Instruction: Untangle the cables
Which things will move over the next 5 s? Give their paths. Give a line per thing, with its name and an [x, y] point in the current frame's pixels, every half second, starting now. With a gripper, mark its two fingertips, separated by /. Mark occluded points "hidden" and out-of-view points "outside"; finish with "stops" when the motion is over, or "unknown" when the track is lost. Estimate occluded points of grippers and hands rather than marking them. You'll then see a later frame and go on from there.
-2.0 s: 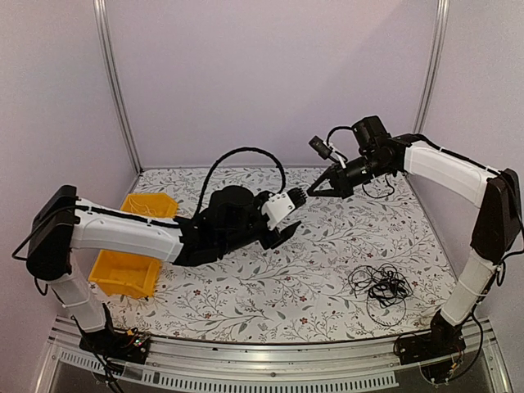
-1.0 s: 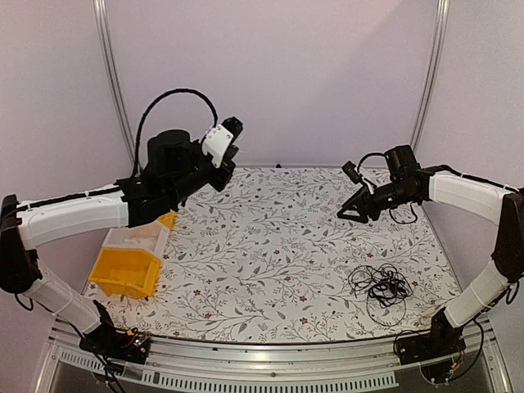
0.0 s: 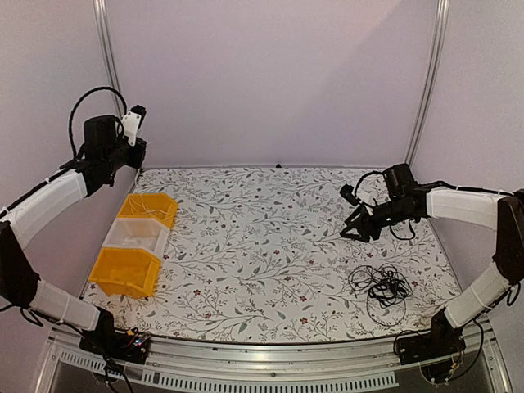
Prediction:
thin white cable: [147, 193] [146, 201] [150, 208] [152, 213] [153, 213] [153, 214] [153, 214] hidden hidden hidden hidden
long thin black cable: [377, 293] [377, 293] [377, 293] [377, 293] [377, 293] [377, 293] [377, 293] [377, 293] [377, 293] [362, 275] [341, 250]
short thin black cable: [379, 282] [379, 282] [379, 282] [379, 282] [379, 282] [379, 282] [379, 282] [379, 282] [379, 282] [370, 273] [358, 260]
tangled black cable bundle: [386, 287] [386, 287] [386, 287] [386, 287] [386, 287] [386, 287] [386, 287] [386, 287] [386, 287] [377, 280] [365, 271]
robot's left gripper: [140, 141]/[140, 141] [142, 162]/[142, 162] [147, 200]/[148, 200] [146, 201]/[147, 201] [138, 201]/[148, 201] [145, 172]/[157, 173] [245, 190]/[257, 197] [285, 227]/[296, 234] [285, 226]/[297, 233] [297, 221]/[308, 228] [325, 200]/[335, 210]
robot's right gripper: [341, 235]/[346, 223] [341, 240]/[346, 229] [341, 245]/[345, 234] [340, 246]/[345, 235] [340, 246]/[345, 235] [348, 226]/[354, 215] [373, 246]/[379, 235] [362, 273]/[364, 262] [361, 273]/[361, 271] [350, 225]/[350, 224] [346, 204]/[346, 204]

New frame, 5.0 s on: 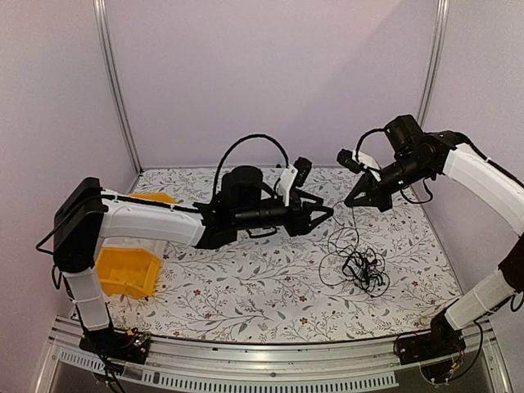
long thin black cable: [341, 251] [337, 246] [325, 244] [308, 217] [286, 173] [264, 149] [231, 126] [196, 121] [171, 167] [136, 175] [119, 176]
short thin black cable: [358, 260] [355, 257] [351, 258] [346, 254] [342, 248] [345, 242] [355, 240] [366, 240] [371, 240] stops
robot's left gripper: [323, 202]/[333, 212] [343, 209]/[346, 212] [333, 192]/[333, 192] [320, 202]/[320, 203] [285, 100]/[286, 100] [218, 42]/[219, 42] [153, 11]/[154, 11] outside [173, 69]/[173, 69] [119, 70]/[120, 70] [98, 107]/[99, 107]
robot's right gripper: [346, 204]/[346, 204] [344, 197]/[344, 197] [340, 227]/[342, 212] [320, 246]/[322, 237] [320, 255]/[323, 251] [342, 243]/[345, 241] [348, 239]/[353, 236] [365, 230]/[373, 227] stops

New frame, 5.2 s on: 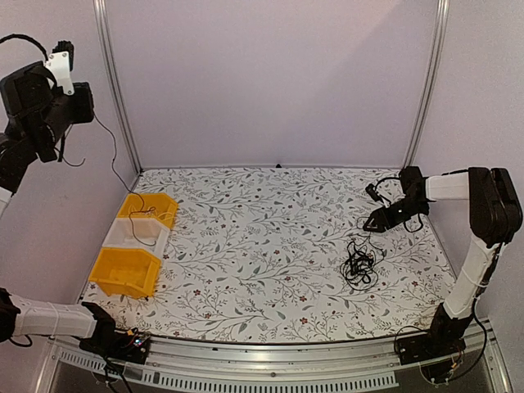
long thin black cable: [115, 175] [115, 188] [125, 212] [127, 225] [129, 235] [134, 235] [137, 237] stops
robot's left gripper: [82, 90]/[83, 90] [66, 105]/[66, 105] [96, 146]/[96, 146] [95, 178]/[96, 178] [116, 197]/[117, 197] [129, 197]/[129, 197] [135, 204]/[136, 204] [130, 228]/[130, 228] [119, 219]/[133, 220] [126, 227]/[140, 226] [135, 241]/[140, 240]

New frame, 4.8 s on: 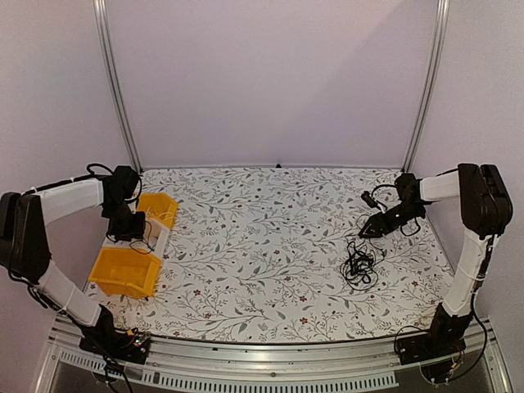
short thin black cable: [369, 240] [369, 240] [369, 240] [369, 240] [369, 240] [373, 232] [373, 232] [373, 232] [373, 232] [361, 210] [341, 202]
robot's left gripper: [132, 240]/[142, 239] [131, 238]/[142, 237] [137, 243]/[139, 242] [125, 232]/[126, 232] [119, 236]/[120, 237] [113, 188]/[129, 190] [202, 170]/[218, 174] [259, 208]/[274, 216] [280, 210]/[294, 218] [307, 201]/[323, 207] [316, 198]/[330, 202]
robot's right gripper: [360, 236]/[368, 233] [360, 236]/[367, 233] [359, 236]/[367, 233] [359, 236]/[367, 233] [359, 236]/[367, 233] [370, 208]/[380, 202] [376, 217]/[388, 211] [377, 237]/[390, 232] [381, 232]/[381, 232] [366, 203]/[366, 203] [348, 201]/[348, 200]

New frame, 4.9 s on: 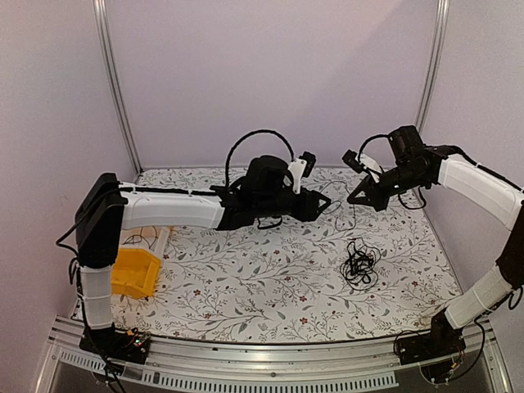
short thin black cable: [341, 205] [339, 193] [333, 180] [338, 196] [322, 230] [315, 247] [322, 253] [320, 251] [316, 247] [288, 234] [203, 200]
robot's left gripper: [314, 196]/[330, 202] [315, 206]/[316, 207] [296, 216]/[301, 216] [271, 217]/[282, 219] [293, 201]/[302, 214] [311, 203]/[316, 218] [318, 214]/[321, 225] [320, 220]/[321, 230] [322, 221]/[323, 222] [290, 205]/[290, 205] [194, 166]/[194, 167]
robot's right gripper: [349, 201]/[349, 200] [346, 191]/[346, 191] [353, 156]/[353, 155] [348, 176]/[348, 175] [330, 211]/[330, 210] [325, 223]/[325, 222] [325, 224]/[325, 224] [325, 224]/[325, 223] [325, 222]/[325, 221] [350, 229]/[353, 211] [349, 251]/[356, 234]

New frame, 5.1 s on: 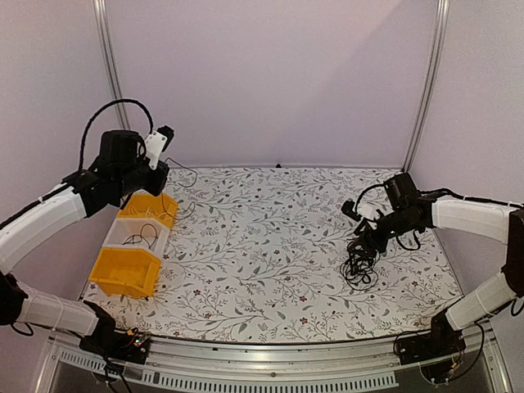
short thin black cable: [179, 191] [146, 221] [146, 228] [146, 229] [145, 231] [141, 238] [139, 238] [138, 239] [138, 239] [138, 239] hidden
robot's left gripper: [166, 167]/[166, 167] [127, 201]/[127, 201] [130, 221]/[130, 221] [125, 223]/[125, 223] [125, 236]/[125, 237] [130, 238]/[130, 239] [111, 217]/[125, 226] [195, 171]/[209, 179] [297, 218]/[306, 227] [308, 220]/[318, 230] [318, 211]/[332, 226]
robot's right gripper: [349, 251]/[355, 234] [348, 254]/[354, 236] [348, 254]/[355, 237] [348, 256]/[355, 238] [346, 260]/[353, 242] [347, 260]/[353, 242] [346, 261]/[353, 244] [372, 215]/[385, 199] [372, 243]/[381, 232] [371, 256]/[373, 254] [368, 221]/[368, 221]

